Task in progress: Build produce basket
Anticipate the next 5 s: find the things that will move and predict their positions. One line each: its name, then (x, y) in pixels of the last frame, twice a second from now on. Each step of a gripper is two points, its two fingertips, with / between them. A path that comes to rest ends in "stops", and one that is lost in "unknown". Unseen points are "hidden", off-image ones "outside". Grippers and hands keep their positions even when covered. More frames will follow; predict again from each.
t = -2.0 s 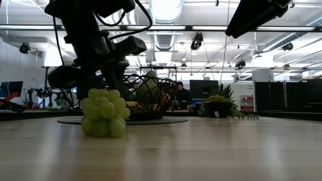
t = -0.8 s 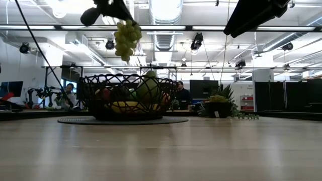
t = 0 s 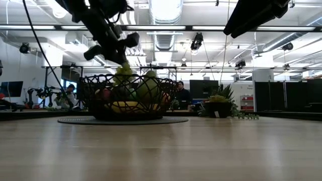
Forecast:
green grape bunch: (124, 79) (122, 80) (119, 79) (116, 78) stops
robot's left gripper: (124, 63)/(124, 63) (122, 70)/(122, 70) (104, 65)/(112, 64) (97, 43)/(105, 38) (106, 34)/(113, 25) (120, 37)/(127, 27) (125, 33)/(133, 22) (129, 28)/(137, 15) (129, 28)/(136, 15) (128, 31)/(135, 18) (128, 32)/(135, 20)
robot's right gripper: (227, 33)/(233, 35) (227, 32)/(232, 35) (228, 32)/(233, 35) (247, 1)/(242, 13) (275, 26)/(275, 26) (270, 33)/(270, 33) (275, 29)/(275, 29) (262, 29)/(262, 29) (262, 37)/(262, 37) (259, 52)/(259, 52) (246, 67)/(246, 67)

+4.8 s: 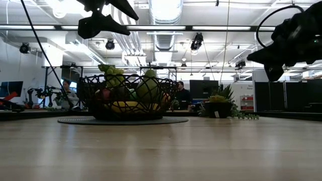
robot's left gripper: (128, 32)/(135, 20) (125, 28)/(131, 17) (102, 33)/(105, 24) (95, 48)/(96, 42) (84, 44)/(84, 44) (83, 47)/(83, 47) (80, 49)/(80, 49) (81, 58)/(81, 58) (81, 64)/(81, 64) (81, 68)/(81, 68) (81, 70)/(81, 70)
robot's right gripper: (249, 66)/(249, 66) (247, 69)/(247, 69) (247, 68)/(247, 68) (247, 68)/(247, 68) (247, 68)/(247, 68) (246, 68)/(246, 68) (246, 68)/(246, 68) (246, 68)/(246, 68) (246, 68)/(246, 68) (250, 53)/(250, 53) (251, 54)/(251, 54)

